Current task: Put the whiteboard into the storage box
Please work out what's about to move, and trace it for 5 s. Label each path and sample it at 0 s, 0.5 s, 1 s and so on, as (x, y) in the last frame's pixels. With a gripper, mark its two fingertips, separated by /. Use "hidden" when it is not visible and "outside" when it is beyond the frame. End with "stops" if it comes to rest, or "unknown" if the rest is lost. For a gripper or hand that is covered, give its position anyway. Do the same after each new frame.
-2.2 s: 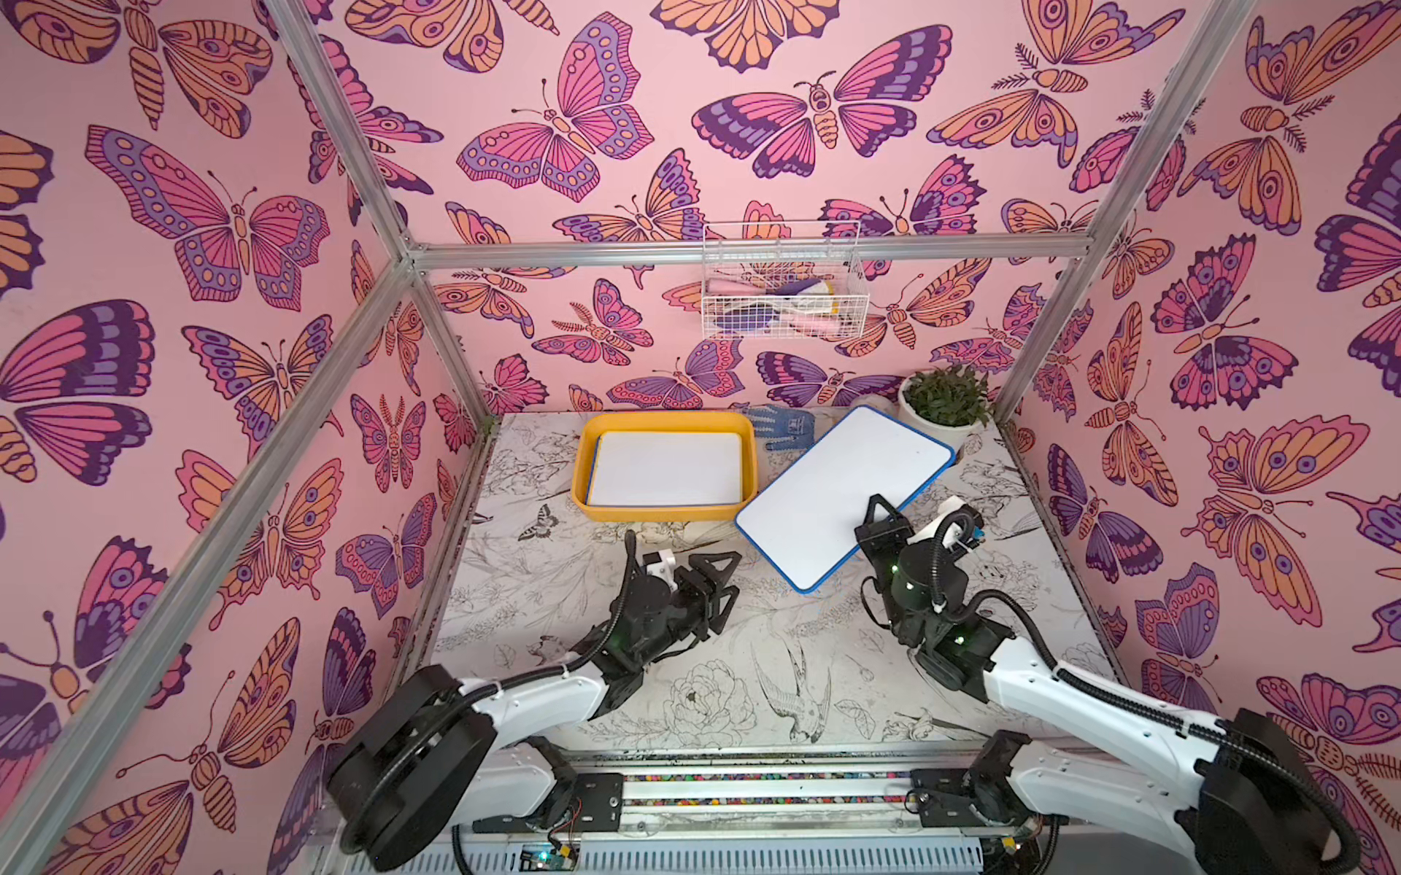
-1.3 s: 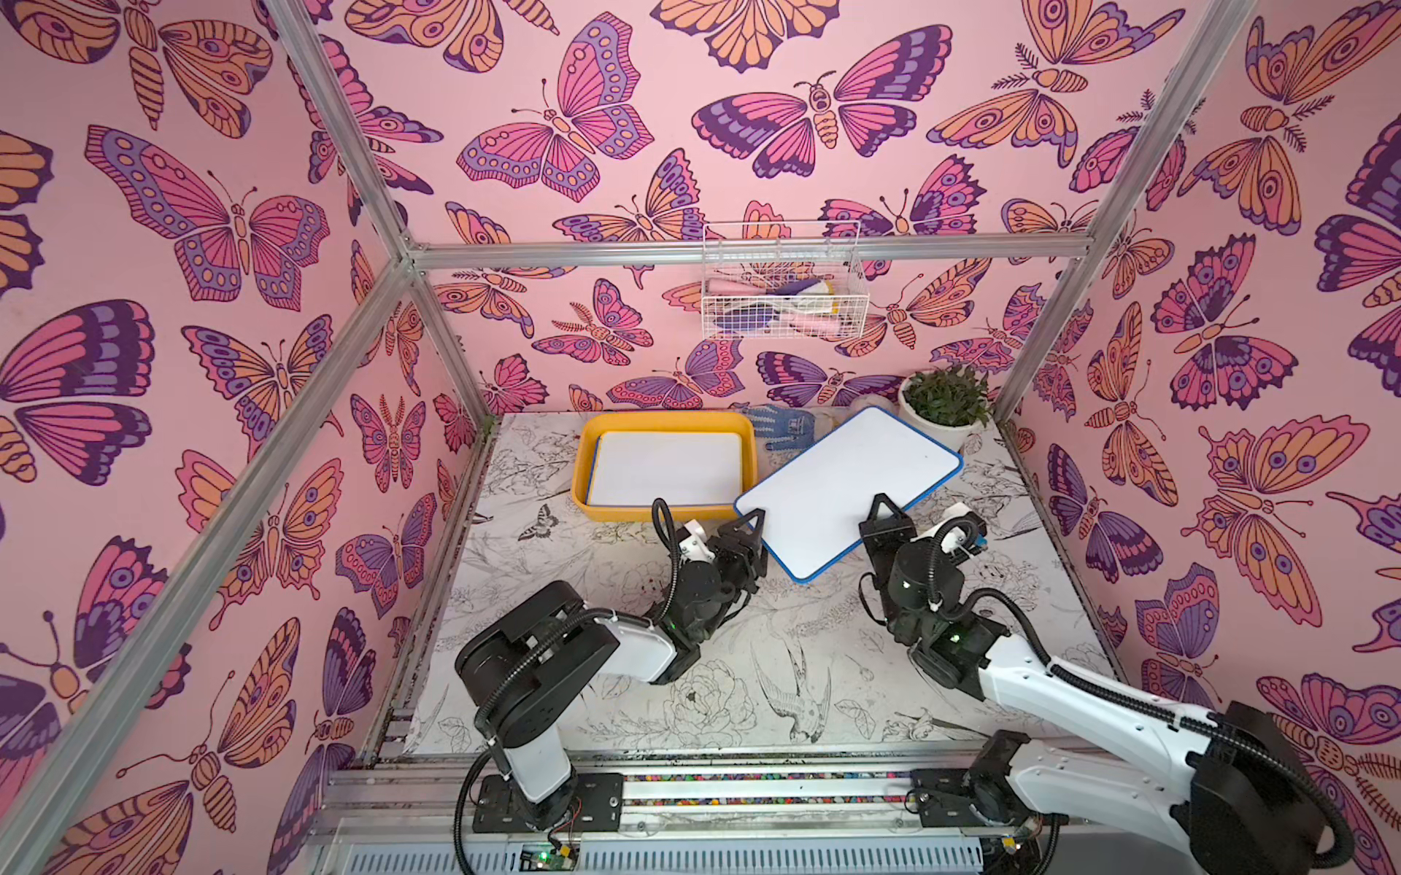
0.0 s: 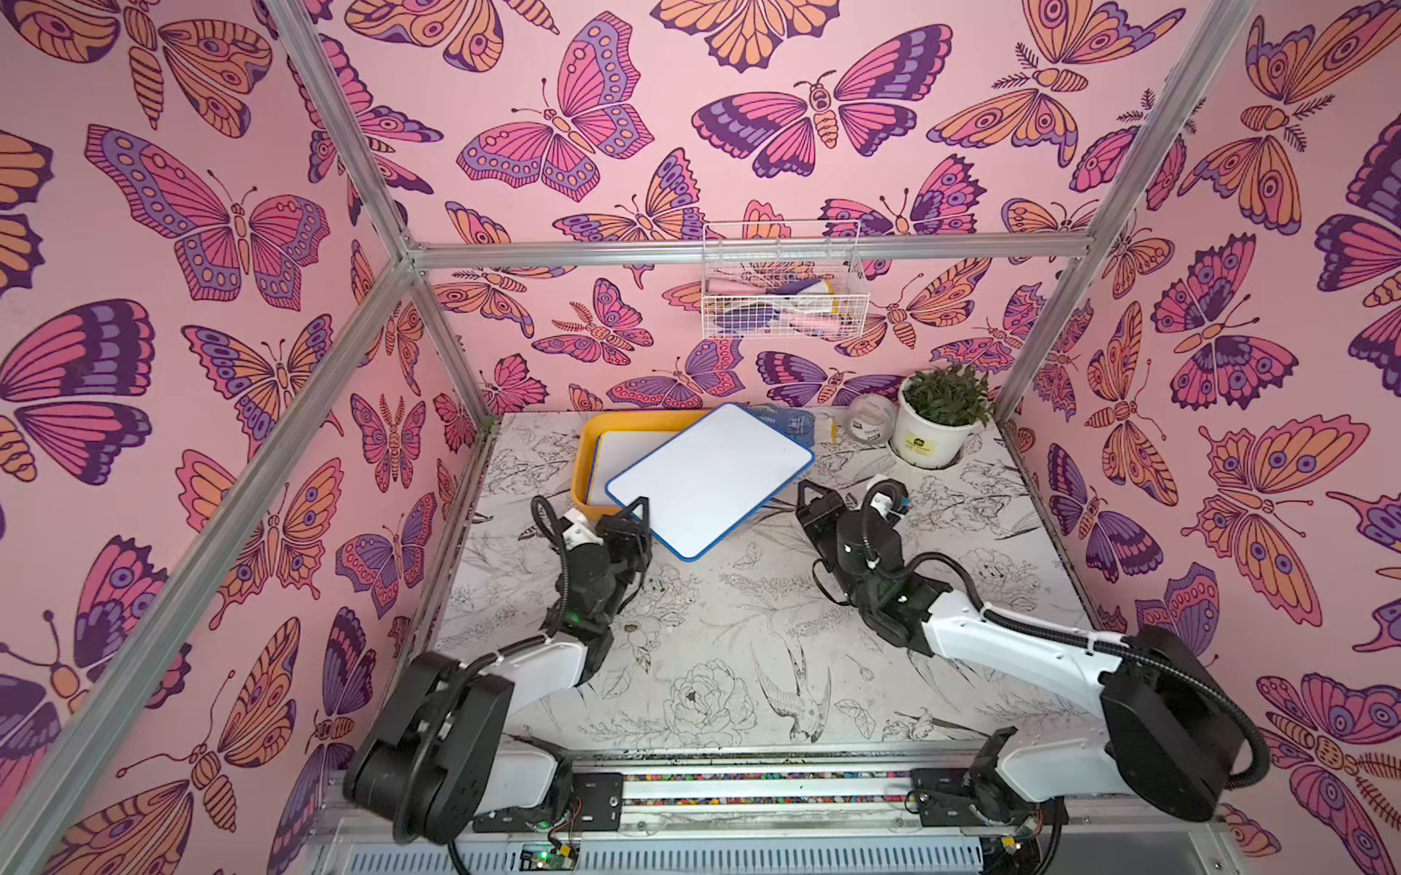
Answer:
blue-framed whiteboard: (709, 479) (644, 459) (644, 451) (640, 452) (638, 454) (643, 466) (656, 478) (669, 480) stops
robot's left gripper: (644, 499)/(644, 497) (574, 471)/(574, 469) (579, 439)/(580, 437) (575, 438)/(576, 436) (574, 434)/(575, 433) (577, 443)/(578, 441) (599, 461)/(600, 460) (615, 458)/(616, 456) (615, 470)/(623, 455) (603, 474)/(624, 451) (602, 482)/(631, 458)
robot's right gripper: (802, 482)/(812, 501) (738, 502)/(762, 515) (738, 508)/(764, 520) (741, 485)/(764, 492) (745, 485)/(753, 486) (761, 494)/(767, 494) (764, 506)/(792, 505) (769, 507)/(798, 508) (780, 505)/(811, 508) stops

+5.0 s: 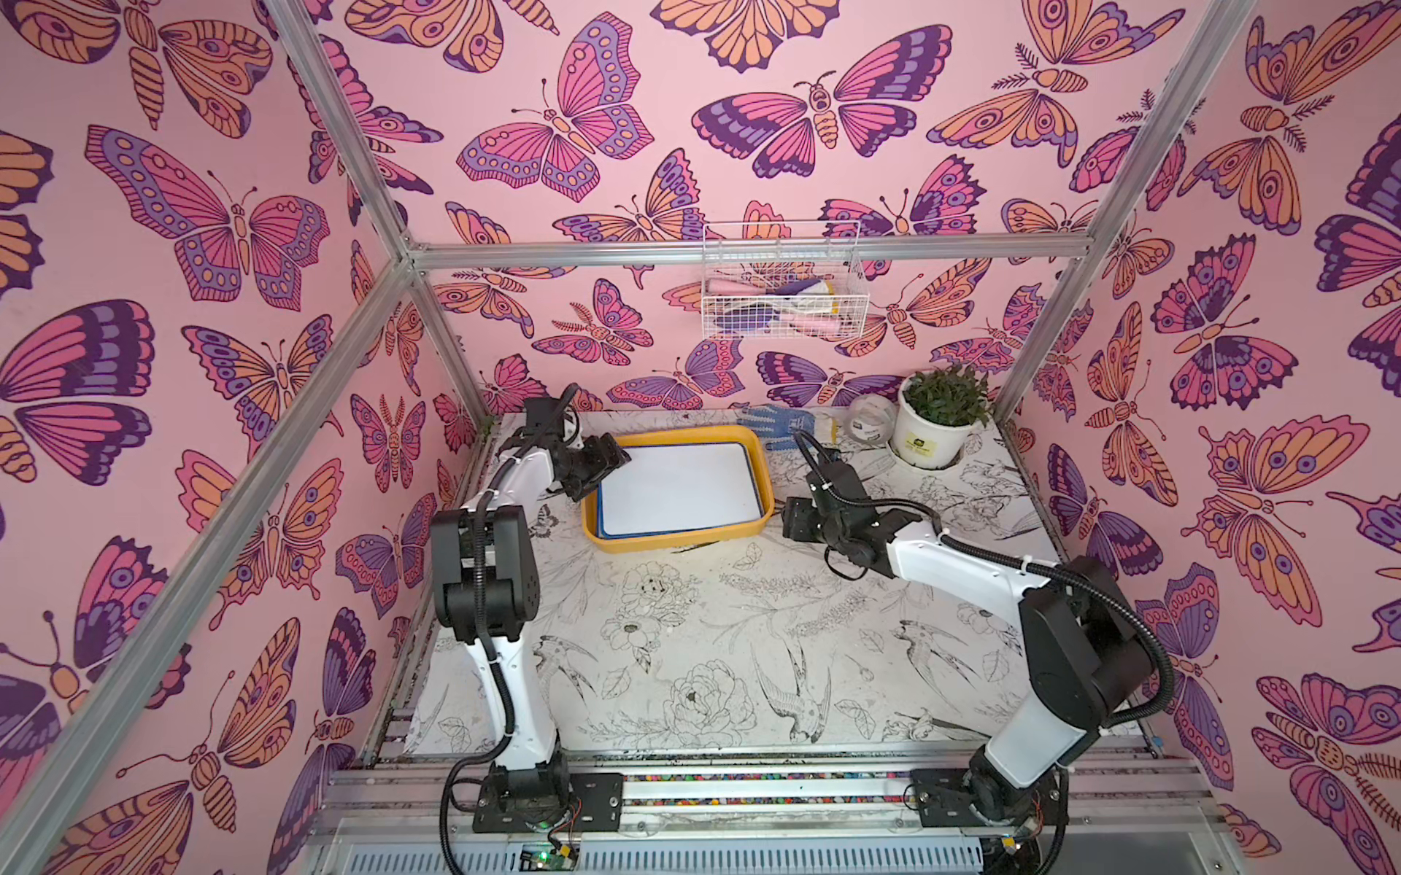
robot's left gripper: (602, 482)/(631, 458) (578, 484)/(619, 456) (592, 575)/(619, 532) (612, 549)/(629, 508) (602, 498)/(621, 461) (545, 481)/(585, 455) (522, 543)/(575, 528) (541, 545)/(594, 538) stops
robot's right gripper: (783, 512)/(818, 515) (783, 510)/(818, 514) (788, 526)/(822, 529) (797, 527)/(832, 532) (819, 547)/(860, 552) (874, 527)/(935, 530) (925, 543)/(988, 551) (928, 539)/(987, 549) (917, 542)/(974, 548) (917, 523)/(971, 528) (914, 527)/(968, 532)

